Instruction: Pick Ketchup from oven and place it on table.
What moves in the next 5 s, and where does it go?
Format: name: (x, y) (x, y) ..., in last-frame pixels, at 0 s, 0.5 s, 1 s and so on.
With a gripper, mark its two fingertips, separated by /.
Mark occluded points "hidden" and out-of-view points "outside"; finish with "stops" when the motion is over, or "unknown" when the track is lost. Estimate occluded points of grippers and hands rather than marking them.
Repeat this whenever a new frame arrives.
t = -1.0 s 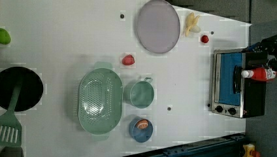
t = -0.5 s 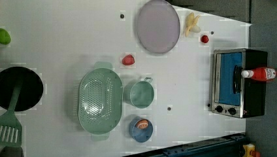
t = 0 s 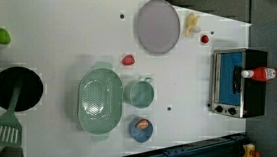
red ketchup bottle: (260, 74) (260, 74) (260, 74) (260, 74) (258, 77) (262, 76) (273, 77) hidden (243, 56) (199, 79) (190, 83)
black robot gripper: outside outside outside outside (264, 68)/(264, 86) (264, 69)/(264, 84) outside outside (233, 46)/(254, 62) (191, 70)/(207, 80) (185, 74)/(198, 85)

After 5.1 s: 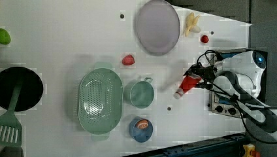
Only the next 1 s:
red ketchup bottle: (188, 84) (184, 84) (180, 84)

